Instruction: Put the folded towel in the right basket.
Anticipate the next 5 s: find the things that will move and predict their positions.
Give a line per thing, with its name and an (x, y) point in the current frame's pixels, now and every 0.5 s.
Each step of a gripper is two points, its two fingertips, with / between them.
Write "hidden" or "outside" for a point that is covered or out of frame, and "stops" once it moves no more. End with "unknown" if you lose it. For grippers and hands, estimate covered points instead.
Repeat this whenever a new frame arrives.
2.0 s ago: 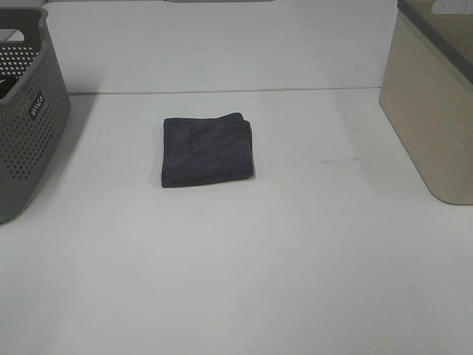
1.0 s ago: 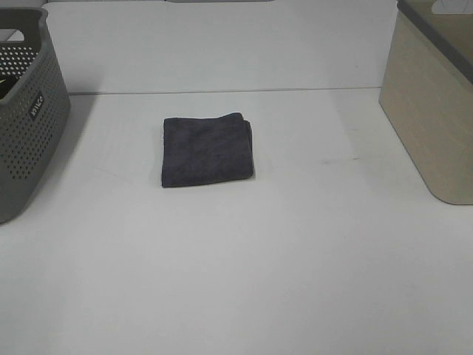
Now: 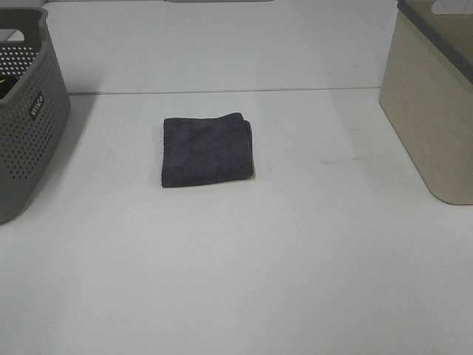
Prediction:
folded dark gray towel: (208, 150) (208, 150) (208, 150) (208, 150) (208, 150) (208, 150) (208, 150) (208, 150) (205, 150) (201, 151) (197, 151)
black robot gripper: outside outside outside outside outside outside (287, 63)/(335, 65) (261, 96)/(303, 103) (244, 121)/(275, 129) (236, 137)/(255, 141) (228, 152)/(236, 154)

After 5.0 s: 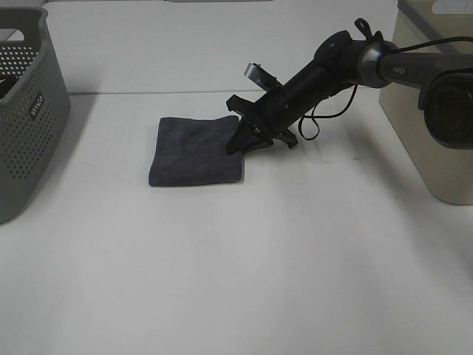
folded dark gray towel: (197, 151) (236, 94) (276, 36) (342, 12) (428, 10) hidden hidden hidden hidden hidden hidden

